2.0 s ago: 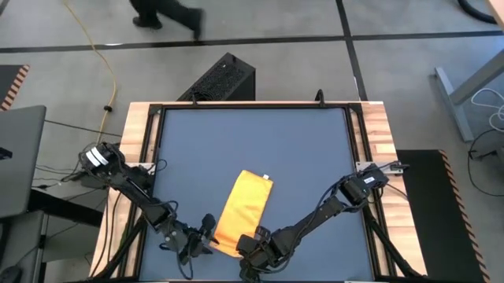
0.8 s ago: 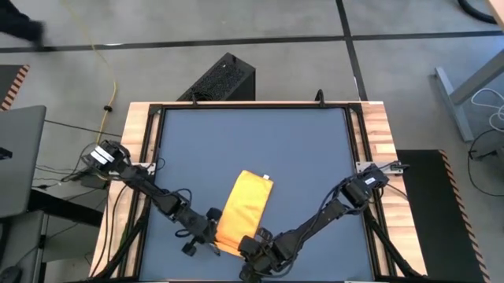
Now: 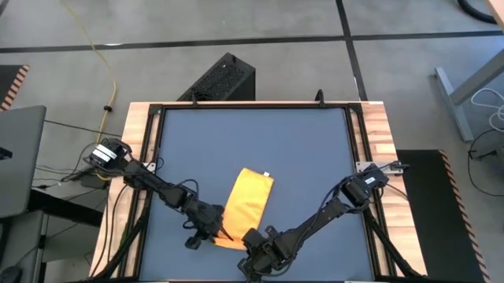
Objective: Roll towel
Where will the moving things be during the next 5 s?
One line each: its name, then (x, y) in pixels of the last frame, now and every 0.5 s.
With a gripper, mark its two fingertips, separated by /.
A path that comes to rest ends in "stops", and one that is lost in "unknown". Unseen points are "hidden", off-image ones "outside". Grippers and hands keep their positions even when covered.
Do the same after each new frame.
robot's left gripper: (217, 241)/(215, 244) (212, 232)/(209, 236) (234, 245)/(232, 248) (235, 243)/(234, 244) stops
robot's right gripper: (249, 251)/(250, 250) (251, 246)/(251, 246) (250, 246)/(250, 245) (249, 246)/(251, 244) (249, 248)/(255, 242) (254, 259)/(258, 249) (254, 260)/(254, 250) (252, 254)/(251, 245) (251, 246)/(252, 242) (252, 238)/(252, 238) (253, 247)/(254, 239)

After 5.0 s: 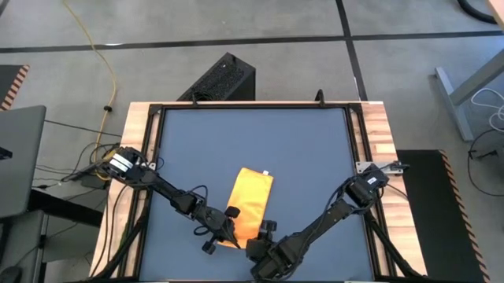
yellow towel: (246, 209) (246, 209) (246, 209) (246, 208) (255, 214) (259, 215) (259, 213) stops
robot's left gripper: (235, 243)/(235, 243) (235, 243)/(235, 243) (235, 243)/(235, 243) (231, 239)/(231, 239) (231, 241)/(231, 241) (246, 246)/(246, 246) (258, 251)/(256, 255) (258, 242)/(254, 249) stops
robot's right gripper: (253, 247)/(254, 239) (253, 251)/(256, 238) (252, 242)/(253, 238) (256, 244)/(256, 244) (269, 253)/(269, 252) (273, 250)/(273, 250) (269, 249)/(270, 248) (266, 245)/(267, 244) (268, 252)/(271, 248) (276, 250)/(279, 244) (267, 246)/(268, 238)

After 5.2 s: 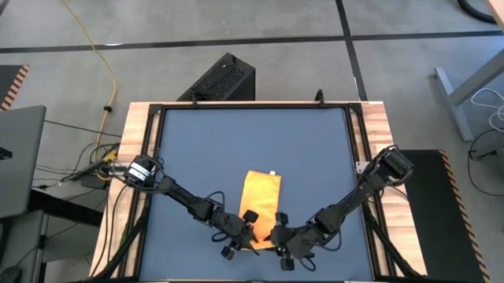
robot's left gripper: (257, 243)/(253, 249) (257, 242)/(253, 248) (257, 241)/(253, 247) (256, 241)/(252, 247) (253, 238)/(249, 244) (233, 233)/(230, 237) (239, 244)/(235, 250) (245, 239)/(240, 247) (245, 231)/(242, 239) (239, 243)/(239, 243) (239, 236)/(237, 239)
robot's right gripper: (265, 251)/(264, 242) (269, 253)/(266, 245) (272, 246)/(270, 239) (273, 253)/(272, 245) (276, 255)/(276, 252) (274, 251)/(274, 250) (270, 247)/(270, 246) stops

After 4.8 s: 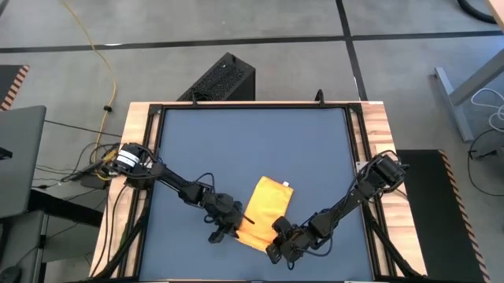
yellow towel: (265, 215) (265, 215) (265, 215) (265, 215) (265, 215) (265, 214) (266, 213) (266, 212) (266, 212) (267, 214) (272, 223)
robot's left gripper: (238, 236)/(238, 236) (234, 231)/(231, 237) (237, 240)/(233, 246) (249, 237)/(245, 243) (250, 234)/(246, 240) (251, 232)/(247, 238) (252, 228)/(248, 234) (251, 227)/(247, 233) (250, 227)/(247, 233) (249, 231)/(244, 237) (241, 243)/(236, 248)

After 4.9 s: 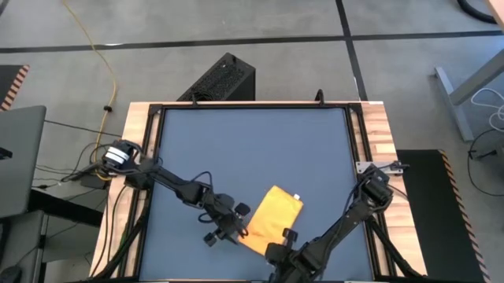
robot's left gripper: (244, 239)/(239, 244) (246, 243)/(241, 248) (253, 235)/(247, 244) (253, 230)/(251, 234) (249, 239)/(249, 239) (248, 239)/(248, 239) (249, 234)/(249, 234) (248, 230)/(248, 231) (245, 219)/(241, 225) (237, 226)/(233, 230) (235, 232)/(232, 236)
robot's right gripper: (269, 253)/(269, 252) (272, 257)/(273, 256) (271, 256)/(272, 255) (272, 257)/(273, 257) (277, 260)/(278, 258) (279, 253)/(282, 249) (269, 259)/(270, 254) (269, 247)/(270, 243) (273, 241)/(275, 238) stops

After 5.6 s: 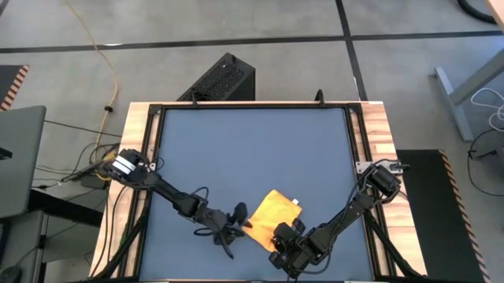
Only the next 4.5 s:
yellow towel: (272, 222) (274, 222) (275, 222) (272, 223) (268, 223) (263, 219) (257, 208) stops
robot's left gripper: (253, 227)/(246, 234) (256, 221)/(251, 227) (252, 224)/(252, 224) (246, 233)/(246, 233) (245, 233)/(245, 233) (238, 231)/(238, 231) (235, 221)/(235, 221) (235, 221)/(235, 221) (236, 215)/(236, 215) (236, 215)/(236, 215)
robot's right gripper: (272, 242)/(274, 239) (272, 242)/(274, 239) (272, 245)/(274, 242) (272, 242)/(274, 238) (272, 221)/(274, 217) (263, 199)/(265, 196) (254, 194)/(255, 190) (256, 226)/(257, 222) (255, 229)/(257, 222) (255, 233)/(259, 217)

